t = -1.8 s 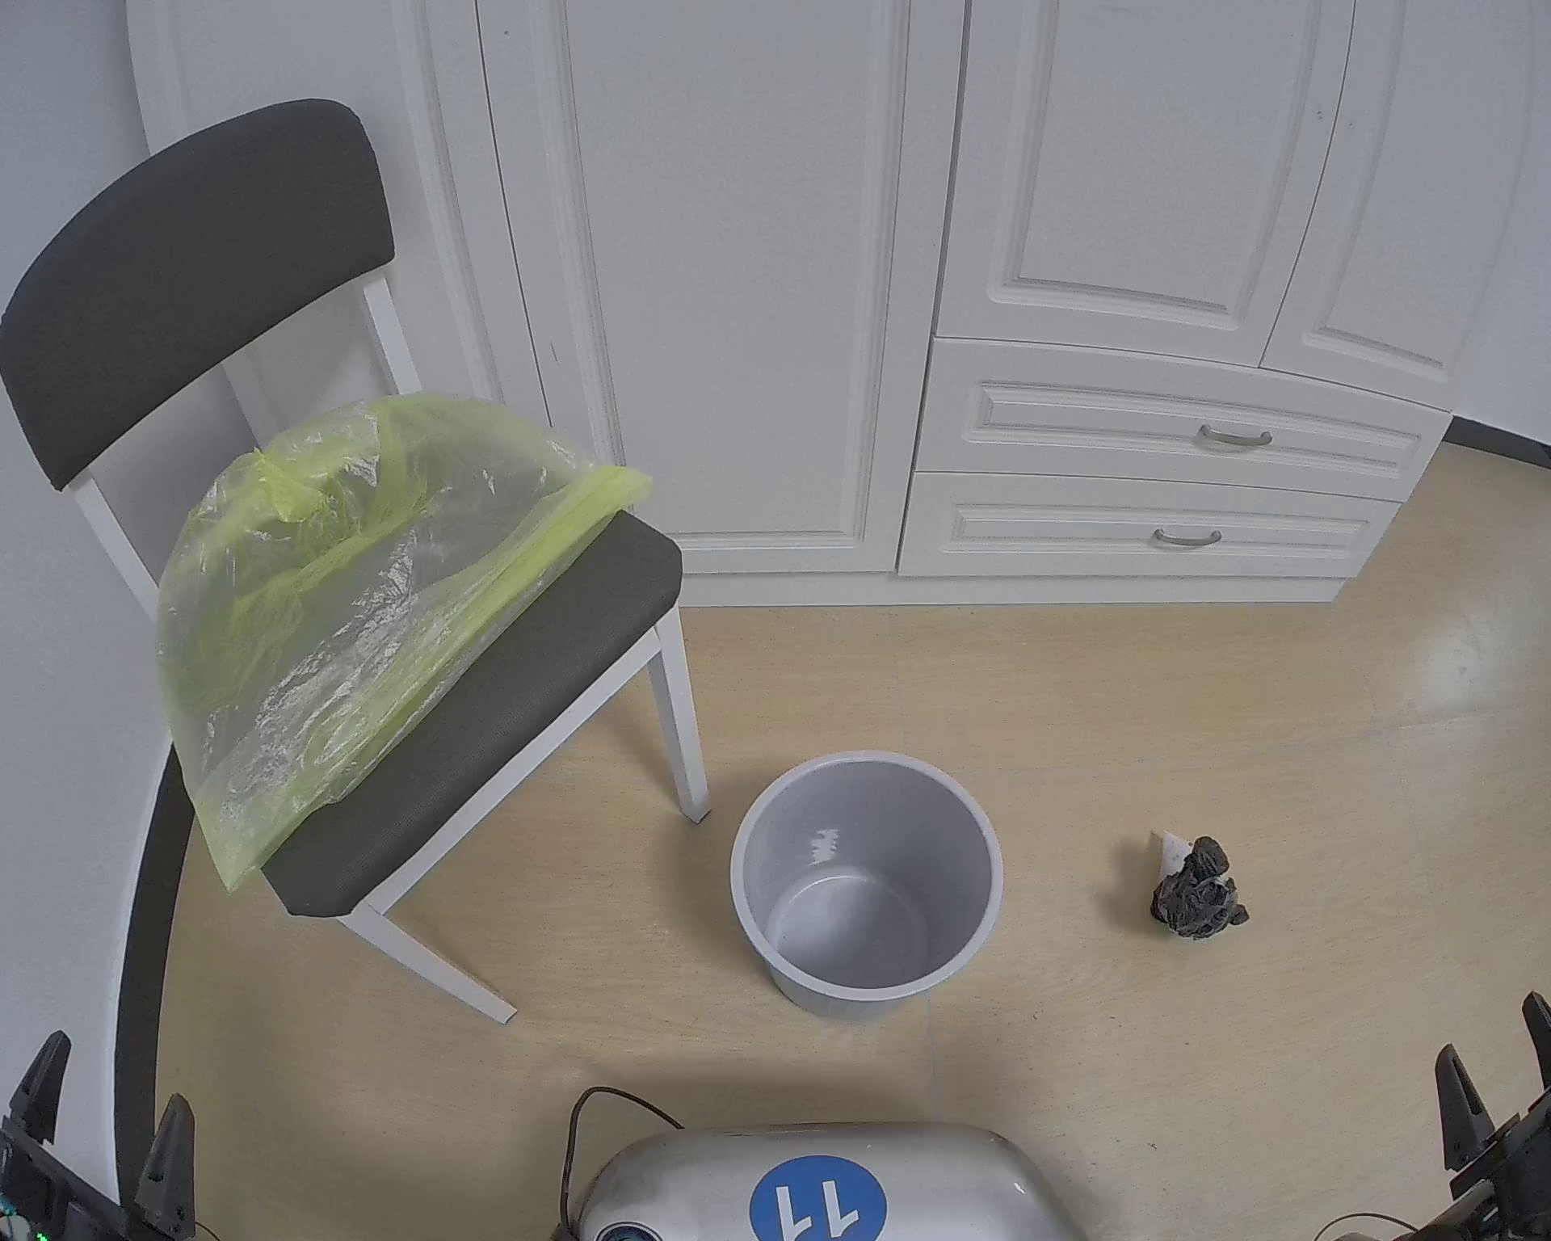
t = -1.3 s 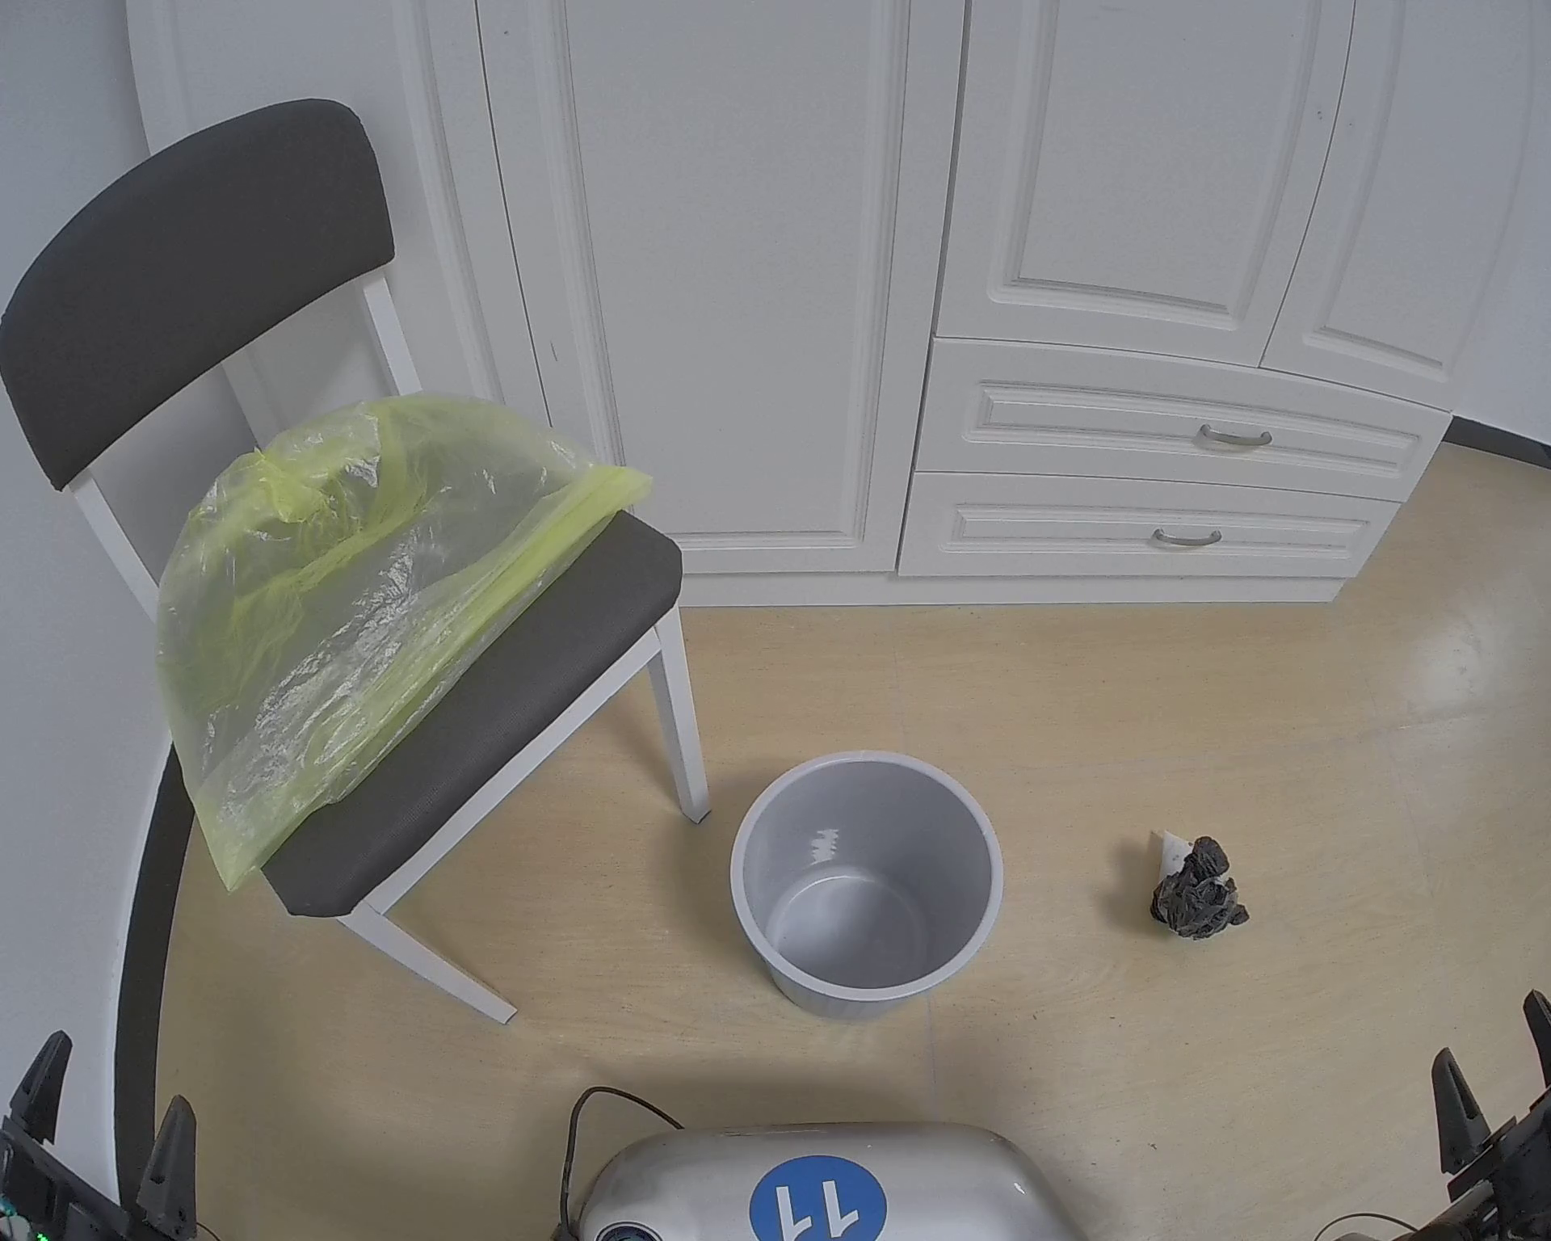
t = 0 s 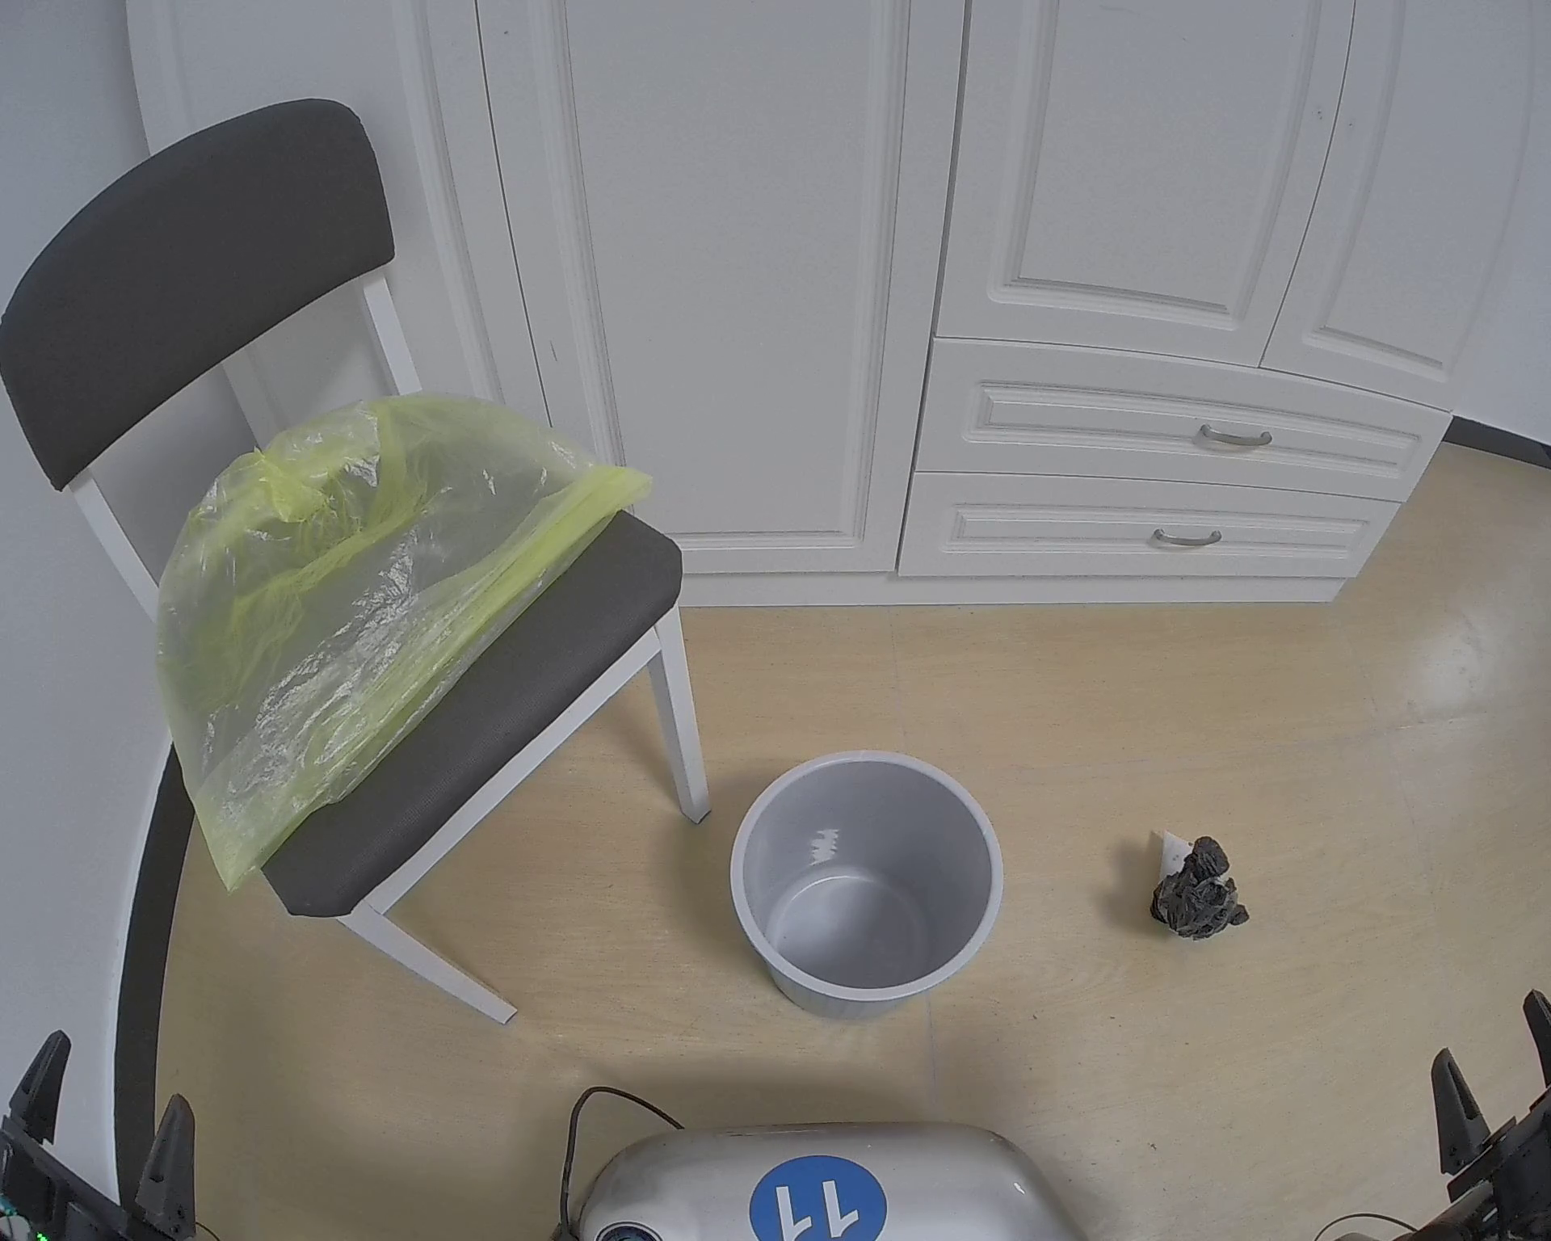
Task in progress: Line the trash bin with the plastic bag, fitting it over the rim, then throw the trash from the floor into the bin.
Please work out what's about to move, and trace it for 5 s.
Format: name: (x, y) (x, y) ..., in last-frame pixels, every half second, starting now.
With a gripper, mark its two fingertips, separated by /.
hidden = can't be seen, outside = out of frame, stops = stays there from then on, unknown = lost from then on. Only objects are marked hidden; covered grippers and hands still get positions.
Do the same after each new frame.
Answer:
robot's left gripper: (69, 1043)/(183, 1103) (70, 1042)/(187, 1105) (70, 1041)/(187, 1106) (69, 1041)/(186, 1104) (71, 1041)/(188, 1107) (69, 1040)/(186, 1104) outside/(24, 943) (37, 853)/(141, 878) (76, 835)/(191, 857) (117, 805)/(249, 835) (179, 815)/(327, 862)
robot's right gripper: (1443, 1056)/(1529, 1000) (1439, 1058)/(1527, 1000) (1445, 1054)/(1530, 998) (1508, 987)/outside (1488, 1008)/(1548, 970) (1531, 966)/outside (1535, 911)/outside (1495, 778)/outside (1462, 708)/(1530, 707) (1411, 667)/(1493, 680) (1364, 660)/(1454, 673)

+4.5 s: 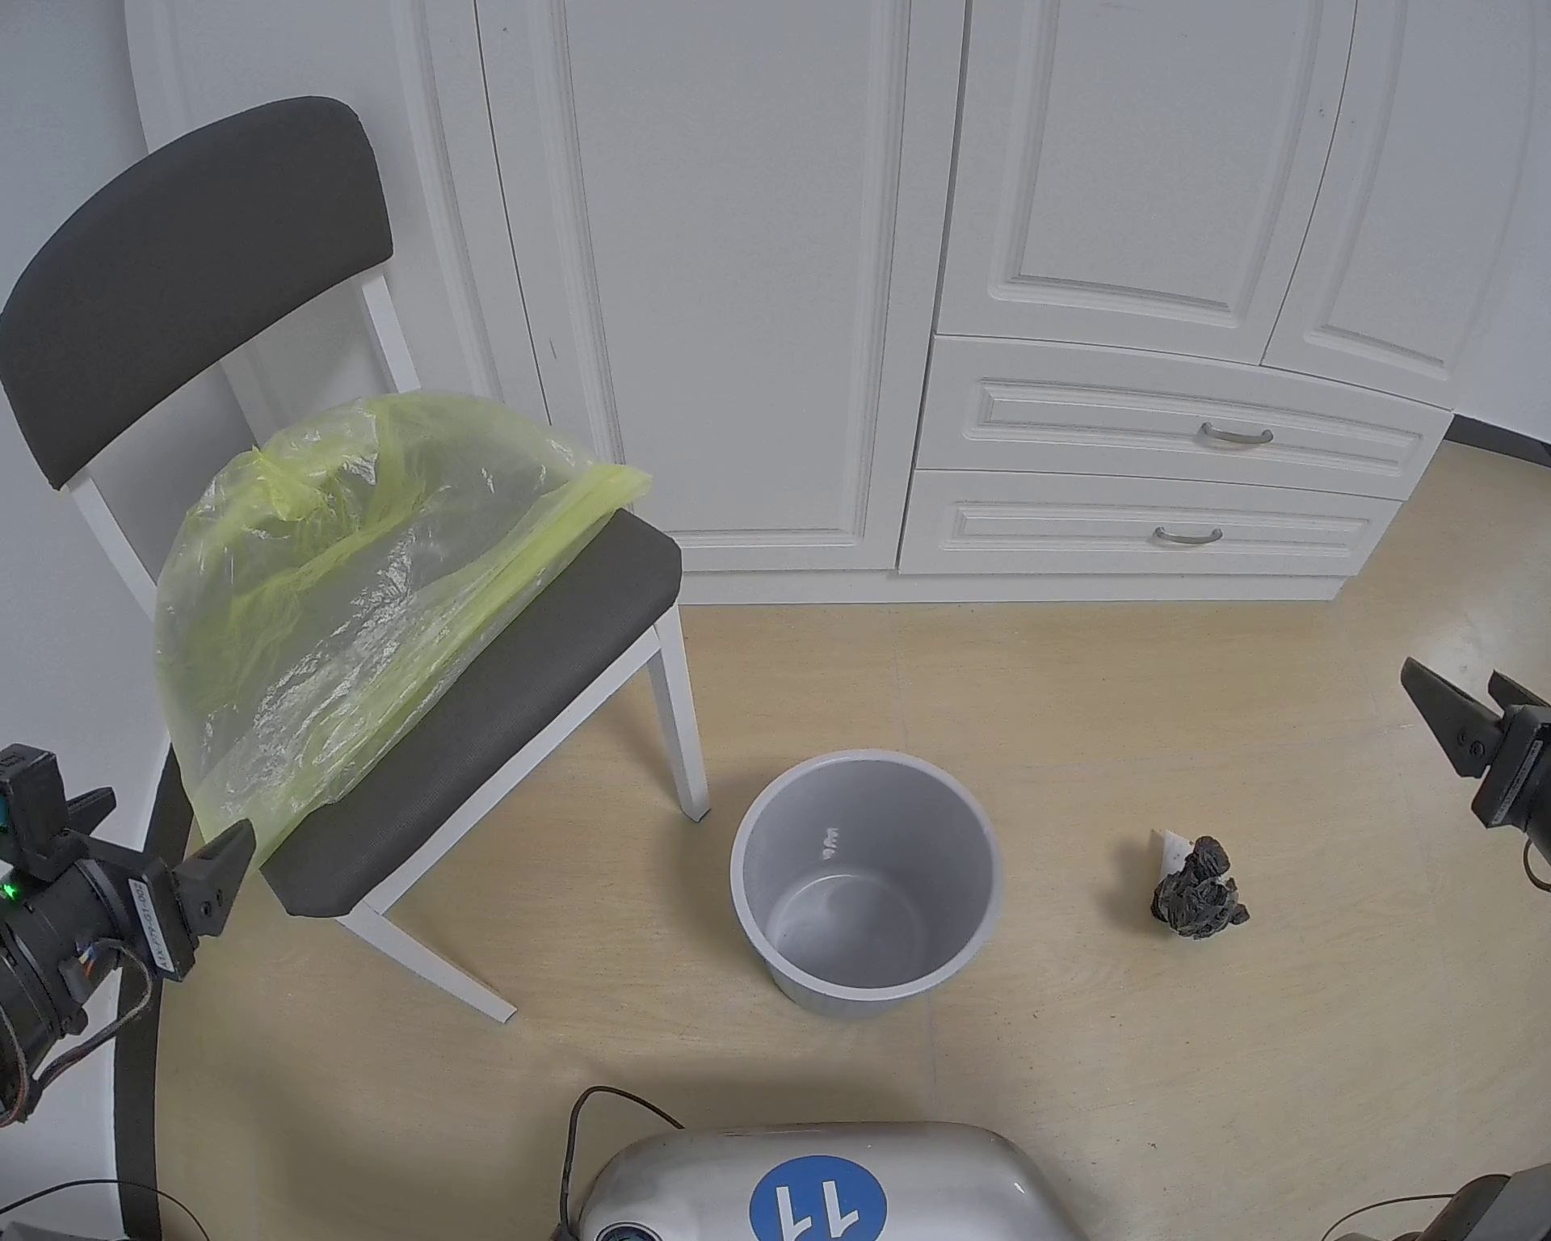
robot's left gripper: (117, 805)/(249, 835) (179, 815)/(327, 862) (244, 814)/(401, 866) (262, 808)/(419, 863) (225, 803)/(372, 865) (163, 812)/(295, 863) (166, 792)/(292, 844) (145, 792)/(268, 838) (113, 746)/(236, 792) (131, 773)/(257, 830) (185, 753)/(313, 811)
robot's right gripper: (1411, 667)/(1493, 680) (1364, 660)/(1454, 673) (1353, 639)/(1449, 660) (1284, 680)/(1391, 690) (1283, 682)/(1391, 691) (1282, 691)/(1390, 698) (1294, 681)/(1400, 691) (1301, 676)/(1406, 687) (1303, 678)/(1407, 688) (1302, 684)/(1406, 693) (1298, 690)/(1402, 697)

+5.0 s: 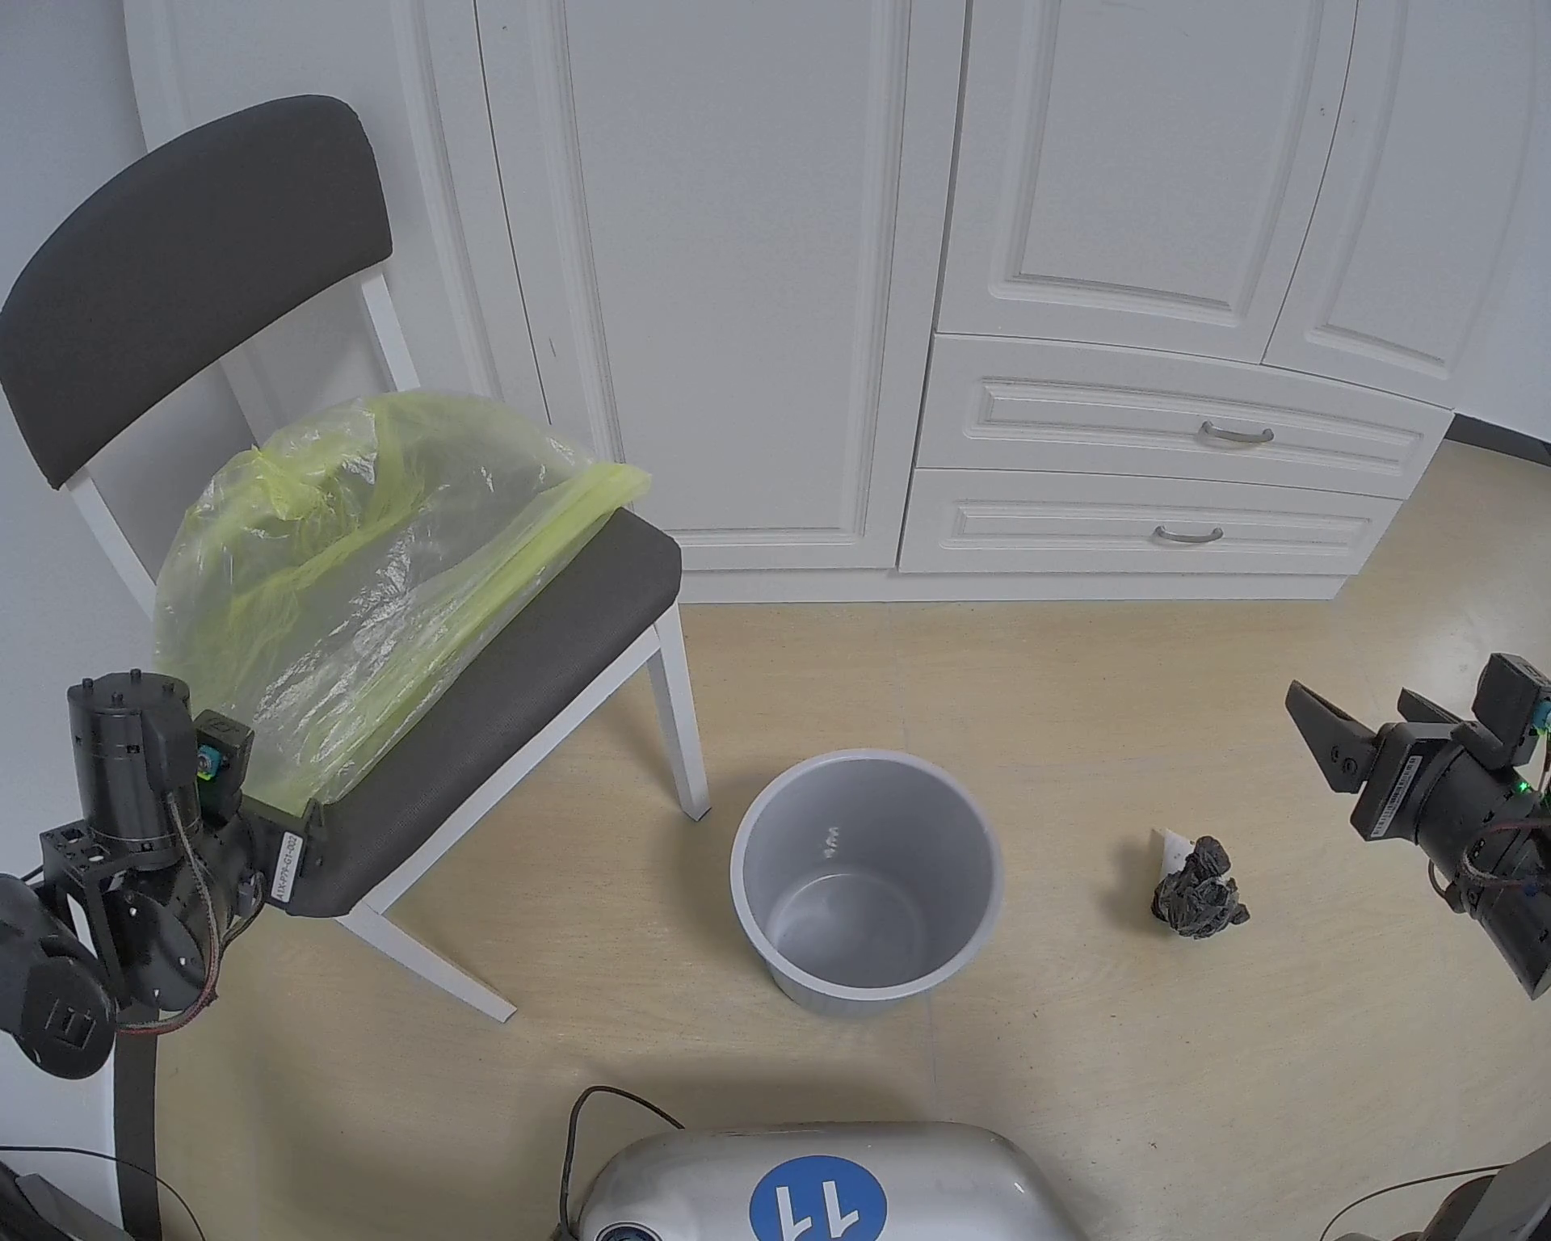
robot's left gripper: (185, 753)/(313, 811) (236, 734)/(364, 785) (211, 704)/(335, 747) (179, 712)/(300, 761) (147, 710)/(267, 759) (115, 743)/(234, 792) (86, 814)/(203, 861) (99, 840)/(214, 890) (115, 814)/(227, 859) (132, 752)/(243, 790) (171, 730)/(288, 774)
robot's right gripper: (1298, 690)/(1402, 697) (1304, 685)/(1408, 695) (1307, 682)/(1411, 692) (1306, 684)/(1410, 694) (1311, 678)/(1414, 690) (1306, 692)/(1410, 701) (1298, 710)/(1403, 713) (1292, 727)/(1399, 725) stops

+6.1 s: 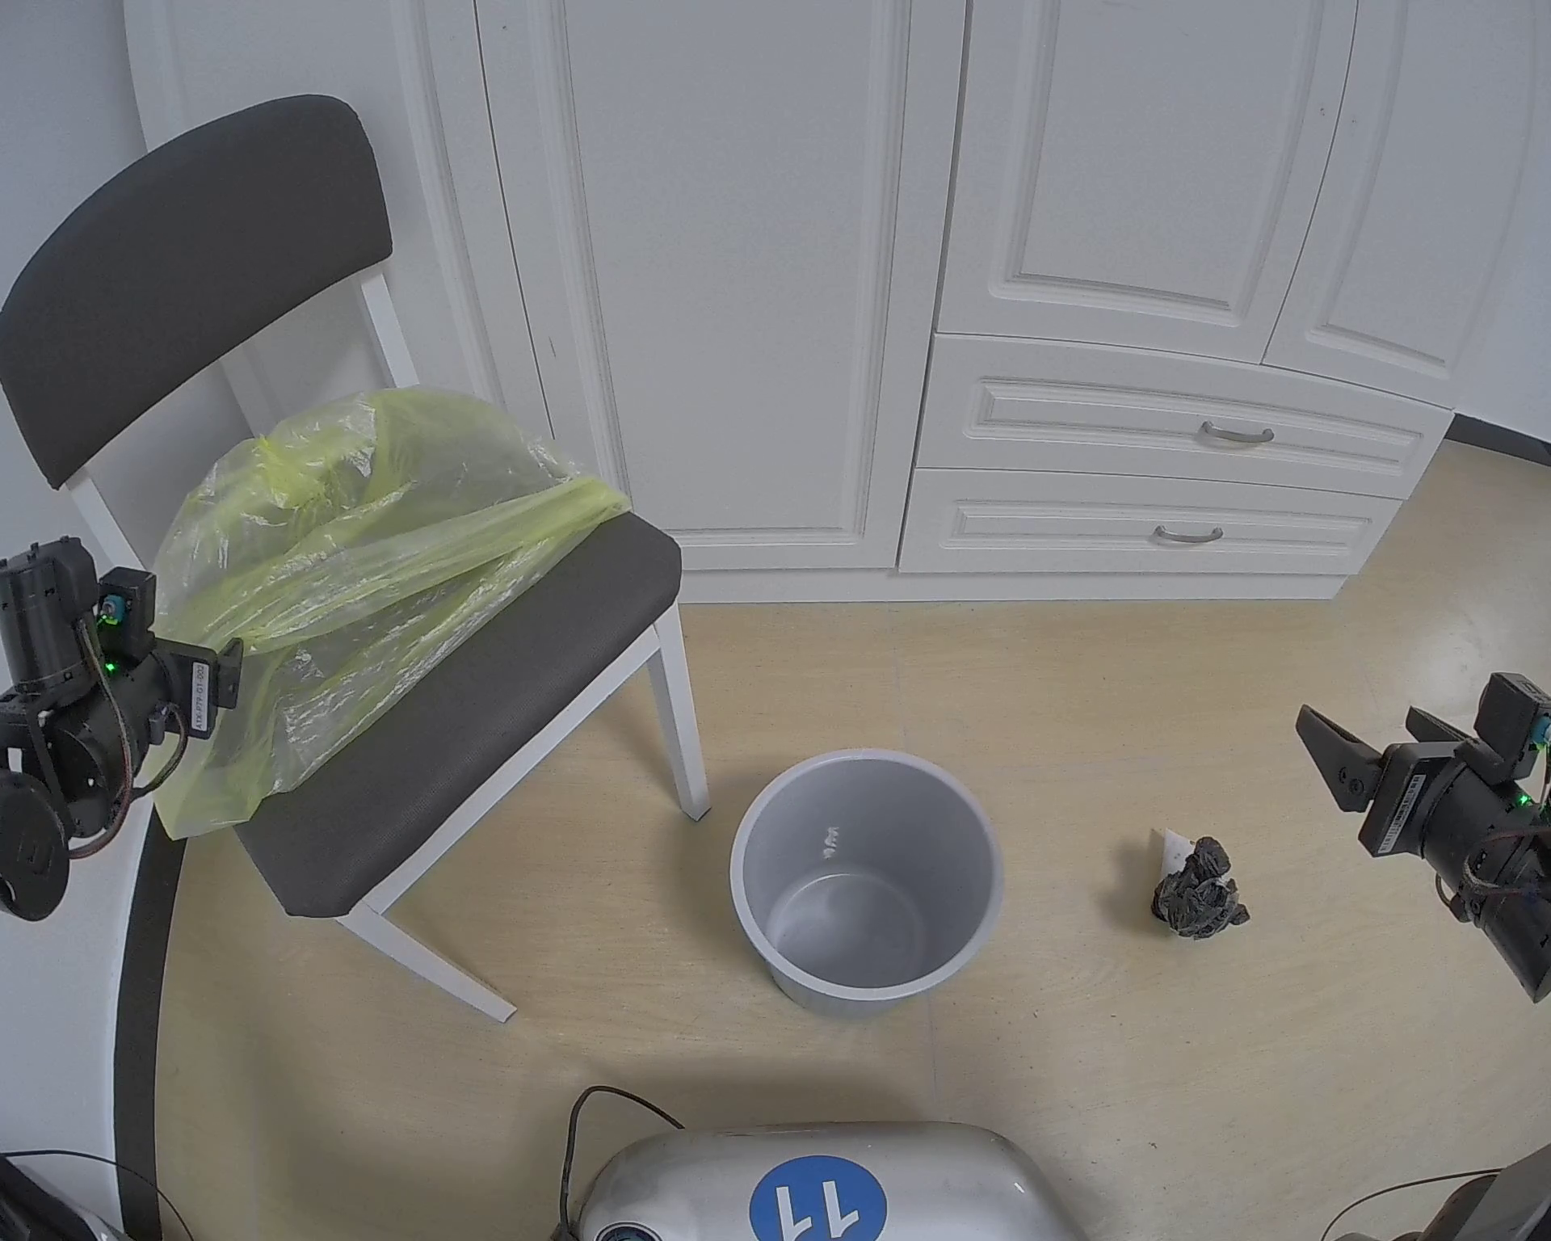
robot's left gripper: (124, 628)/(236, 652) (176, 683)/(296, 719) (182, 711)/(304, 760) (164, 728)/(282, 780) (155, 737)/(269, 790) (129, 678)/(240, 719) (111, 652)/(225, 689) (161, 687)/(271, 730) (142, 647)/(251, 685) (199, 673)/(212, 678) (193, 670)/(200, 671)
robot's right gripper: (1308, 713)/(1411, 715) (1314, 706)/(1416, 710) (1321, 701)/(1422, 704) (1324, 700)/(1425, 703) (1326, 697)/(1427, 700) (1330, 693)/(1430, 698) (1337, 688)/(1436, 694) (1351, 673)/(1446, 682) stops

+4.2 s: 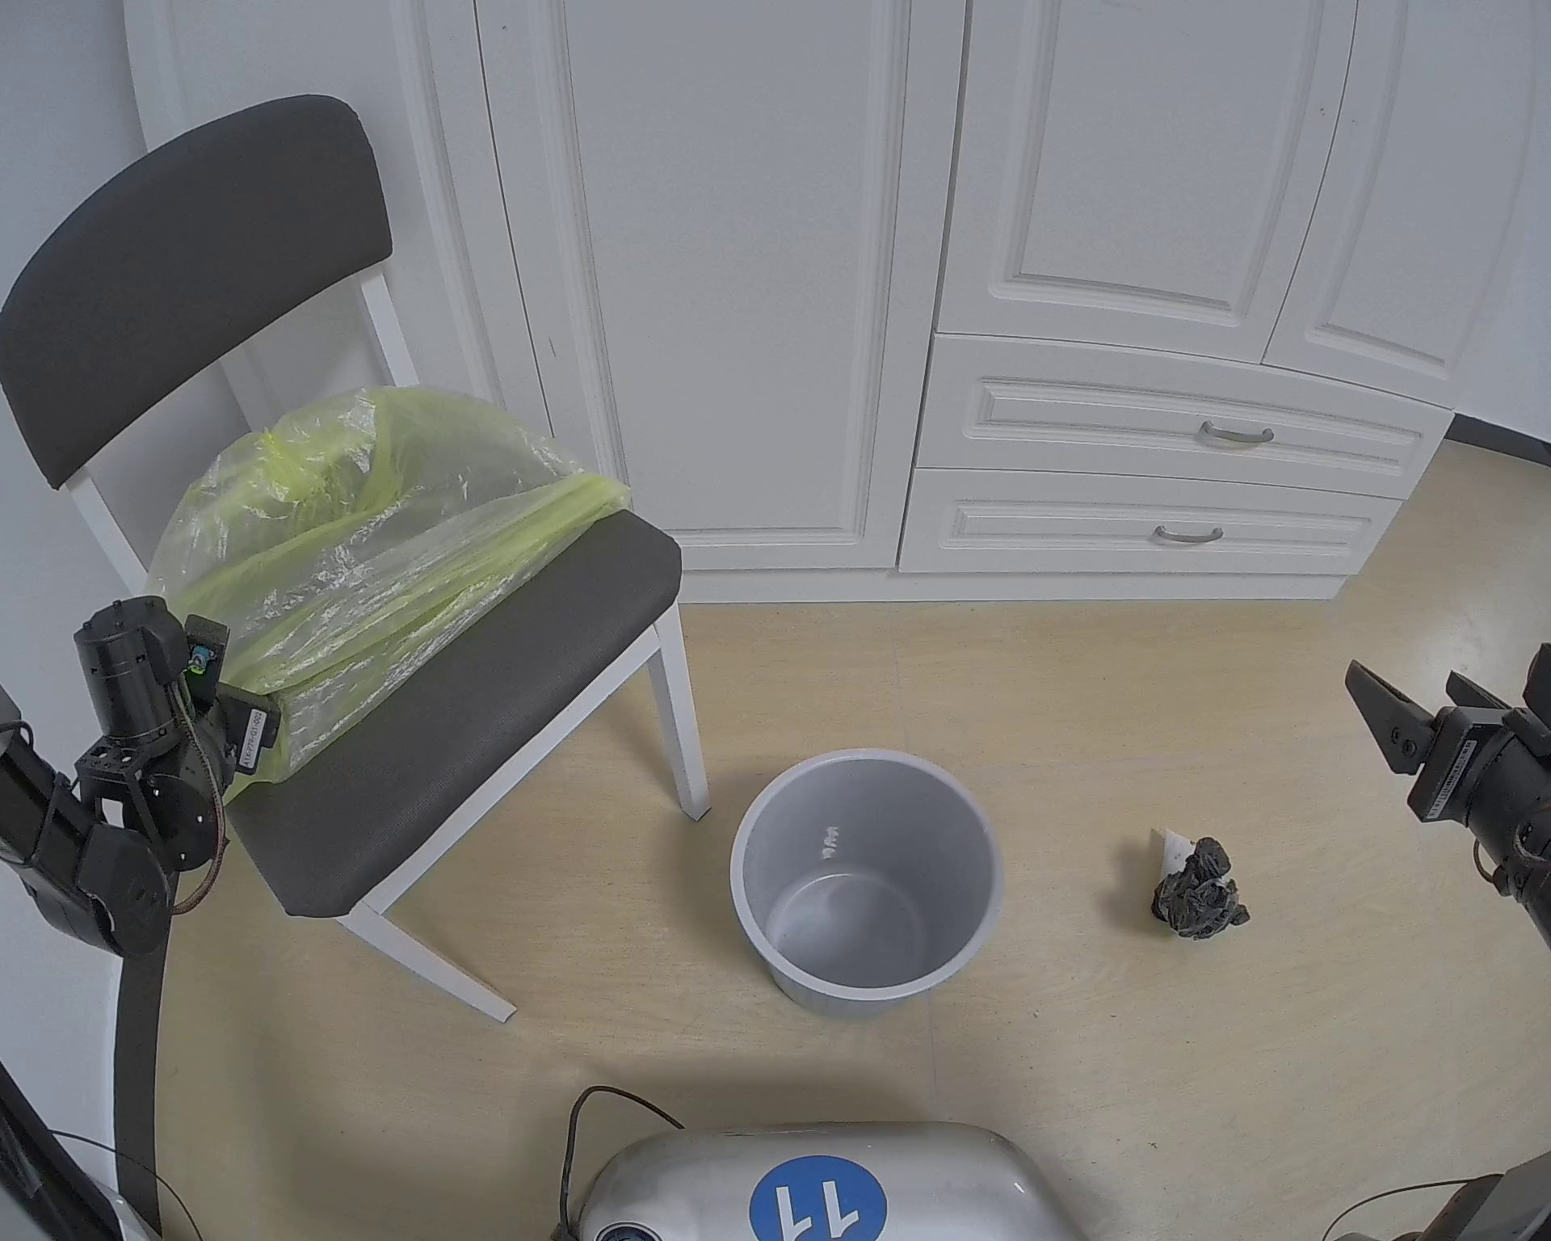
yellow plastic bag: (344, 572) (341, 577) (344, 585) (370, 602) (426, 621) (502, 642) (564, 663) (621, 678) (703, 684) (732, 681) (756, 680)
robot's left gripper: (148, 651)/(256, 689) (199, 674)/(205, 676) (200, 673)/(206, 675) (270, 667)/(277, 668) (379, 630)/(386, 632) (462, 626)/(470, 628) (503, 623)/(511, 626) (552, 588)/(561, 591) (586, 525)/(596, 526) (586, 458)/(596, 459) (590, 439)/(601, 439)
robot's right gripper: (1356, 670)/(1451, 680) (1357, 670)/(1451, 680) (1358, 679)/(1453, 685) (1350, 698)/(1446, 700) (1338, 718)/(1436, 715) (1316, 750)/(1416, 740) (1288, 784)/(1392, 763) (1280, 788)/(1385, 764) (1265, 808)/(1372, 779) (1250, 829)/(1358, 796) (1238, 840)/(1346, 807)

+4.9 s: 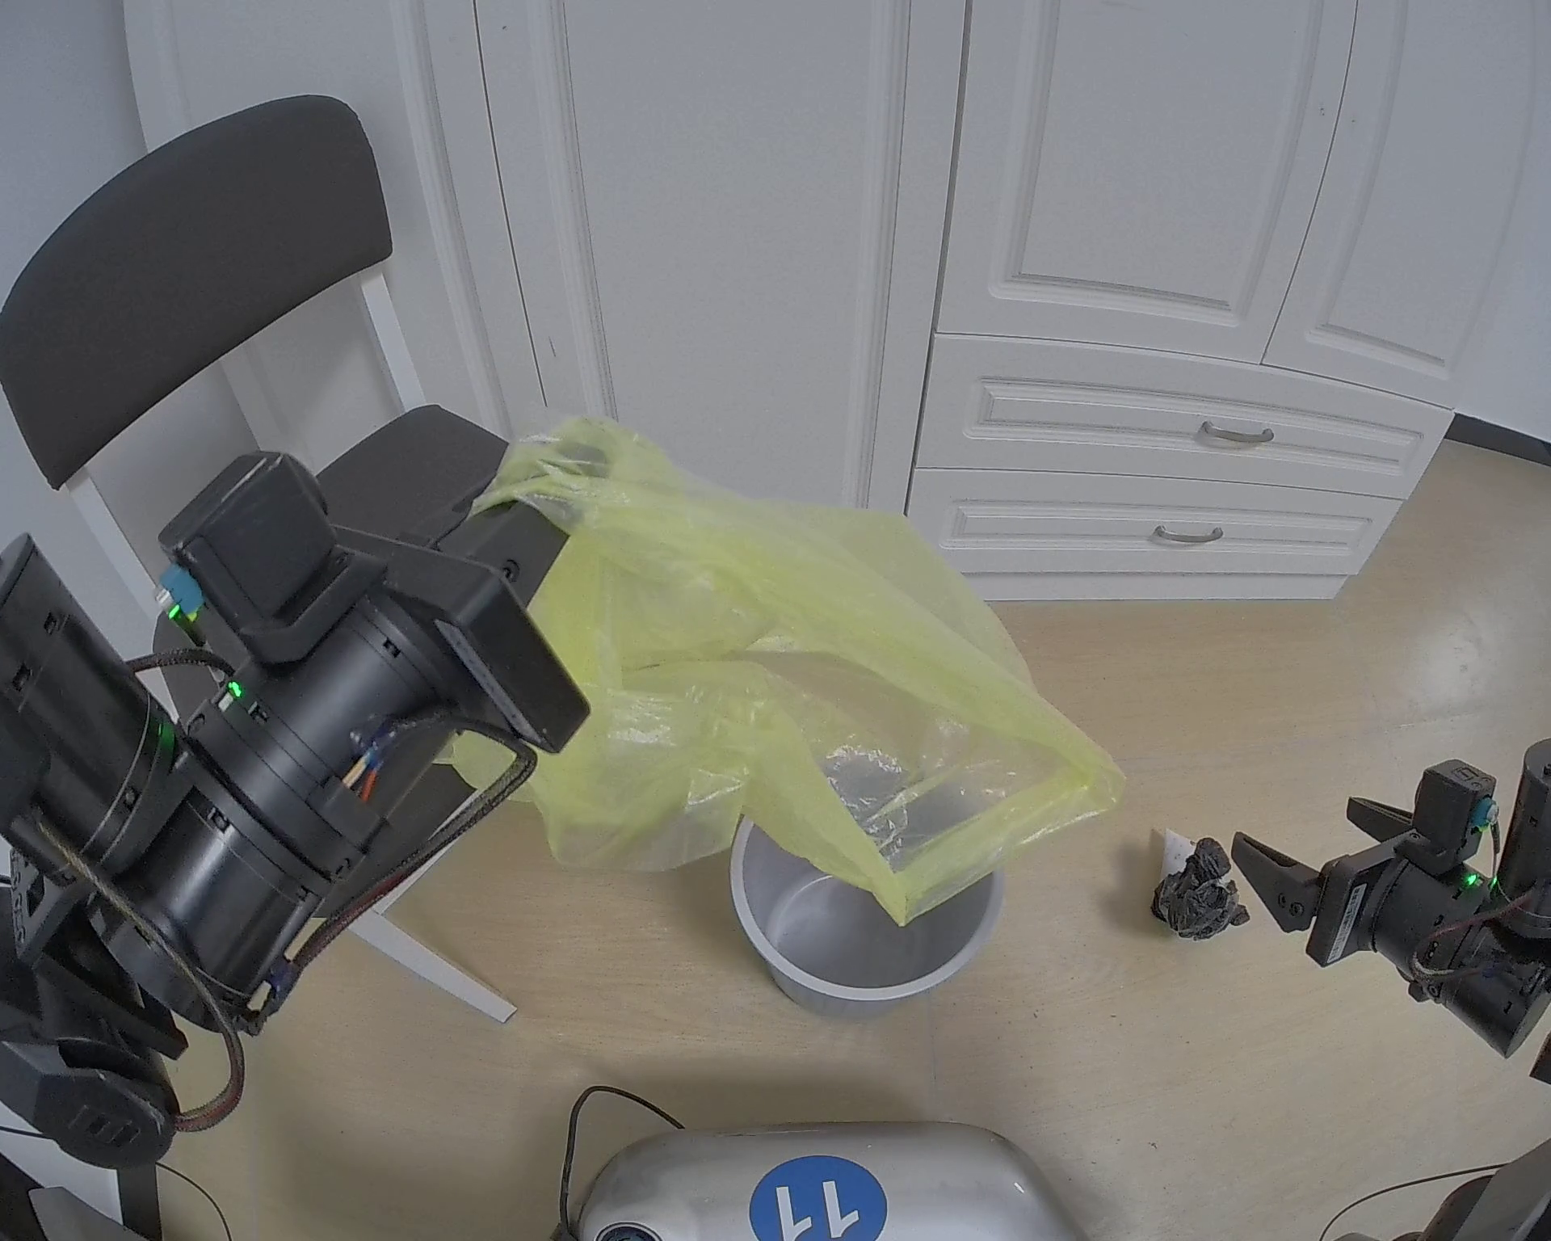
yellow plastic bag: (756, 679) (758, 686) (760, 693) (761, 691) (717, 625) (710, 620) (751, 654) (792, 688) (832, 734) (873, 795) (927, 846)
robot's left gripper: (596, 448)/(607, 449) (589, 428)/(600, 428) (623, 437)/(634, 438) (612, 409)/(624, 409) (556, 329)/(567, 326) (587, 336)/(598, 333) (621, 366)/(633, 364) (645, 420)/(657, 419) (668, 520)/(679, 522) (708, 624)/(719, 627) (772, 747)/(783, 752)
robot's right gripper: (1242, 840)/(1351, 807) (1144, 855)/(1257, 827) (982, 1028)/(1099, 959) (896, 942)/(1011, 927) (908, 871)/(1002, 894) (895, 865)/(983, 902) (896, 833)/(983, 876) (970, 838)/(975, 840) (1045, 796)/(1050, 797) (1102, 820)/(1108, 820) (1186, 776)/(1192, 776)

